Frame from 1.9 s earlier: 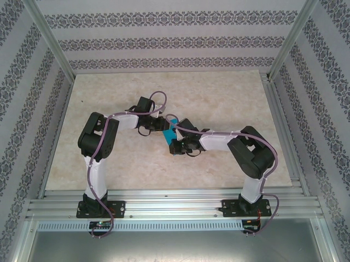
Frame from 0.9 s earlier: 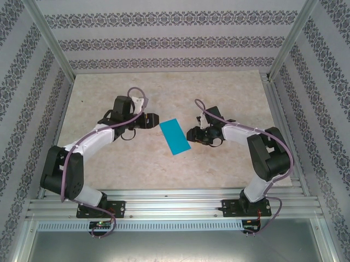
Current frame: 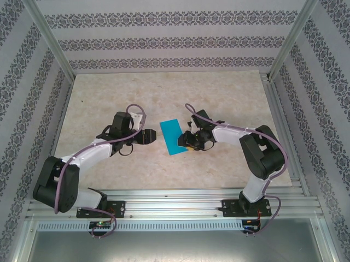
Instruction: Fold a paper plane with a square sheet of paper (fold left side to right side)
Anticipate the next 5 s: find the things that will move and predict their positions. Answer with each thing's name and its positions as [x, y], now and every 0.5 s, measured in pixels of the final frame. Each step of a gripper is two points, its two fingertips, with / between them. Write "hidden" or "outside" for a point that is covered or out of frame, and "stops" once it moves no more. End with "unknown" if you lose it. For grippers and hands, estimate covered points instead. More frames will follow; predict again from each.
robot's left gripper: [148, 135]/[156, 135] [151, 138]/[159, 141] [147, 138]/[157, 142] [149, 140]/[159, 145] [157, 149]/[165, 155] [158, 152]/[166, 158] [160, 153]/[167, 159] [162, 152]/[169, 159] [163, 150]/[171, 159] stops
robot's right gripper: [179, 145]/[186, 148] [179, 135]/[186, 137] [176, 140]/[184, 141] [173, 142]/[180, 144] [177, 134]/[185, 136] [173, 122]/[182, 123] [171, 124]/[180, 125] [169, 128]/[177, 129] stops

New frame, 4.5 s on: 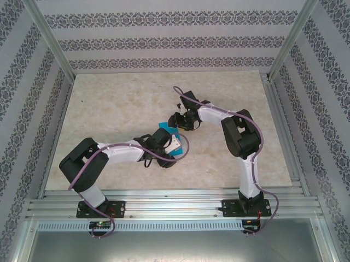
robot's left gripper: [166, 151]/[173, 161] [166, 151]/[172, 159] [167, 152]/[170, 157] [163, 148]/[169, 155] [145, 135]/[159, 141] [146, 136]/[160, 141] [146, 136]/[159, 141] [149, 138]/[162, 145] [156, 144]/[167, 152] [161, 149]/[170, 156] [163, 150]/[172, 157]
robot's right gripper: [170, 127]/[177, 129] [171, 127]/[179, 130] [179, 128]/[188, 131] [180, 144]/[188, 147] [175, 150]/[184, 153] [173, 151]/[183, 154] [172, 150]/[181, 153] [171, 148]/[180, 151] [169, 141]/[177, 145] stops

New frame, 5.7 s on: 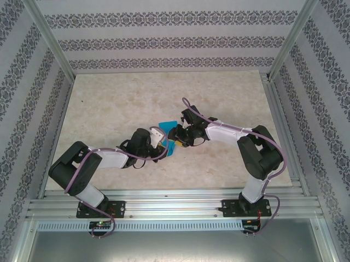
robot's left gripper: [166, 149]/[168, 151] [168, 150]/[168, 150] [169, 150]/[169, 150] [169, 150]/[169, 150] [168, 150]/[171, 151] [171, 143]/[173, 145] [172, 145]/[172, 145] [167, 146]/[167, 146] [164, 144]/[164, 144] stops
robot's right gripper: [169, 140]/[175, 143] [169, 139]/[176, 143] [173, 134]/[182, 140] [171, 134]/[179, 141] [167, 135]/[175, 141] [167, 135]/[174, 142] [166, 136]/[174, 143] [171, 131]/[179, 137] [175, 149]/[177, 149] [177, 153]/[178, 154] [176, 153]/[177, 153]

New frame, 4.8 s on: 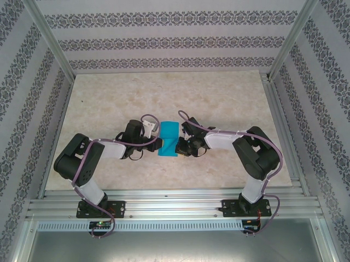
robot's right gripper: [176, 153]/[177, 154] [176, 153]/[177, 154] [176, 153]/[177, 154] [176, 153]/[177, 154] [176, 153]/[177, 154] [175, 153]/[177, 154] [175, 153]/[176, 154] [175, 153]/[176, 154] [174, 153]/[176, 154] [171, 139]/[173, 140] [166, 138]/[168, 139]

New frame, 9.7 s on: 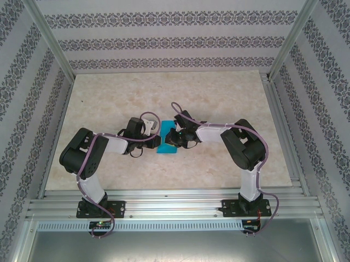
robot's left gripper: [160, 140]/[161, 141] [160, 137]/[160, 137] [163, 146]/[163, 146] [162, 151]/[162, 151] stops
robot's right gripper: [166, 143]/[168, 144] [166, 143]/[168, 144] [166, 143]/[168, 144] [166, 143]/[168, 144] [166, 143]/[168, 144] [166, 145]/[166, 145] [164, 147]/[164, 147] [169, 145]/[169, 145] [178, 138]/[179, 138] [171, 140]/[172, 140] [164, 149]/[165, 150]

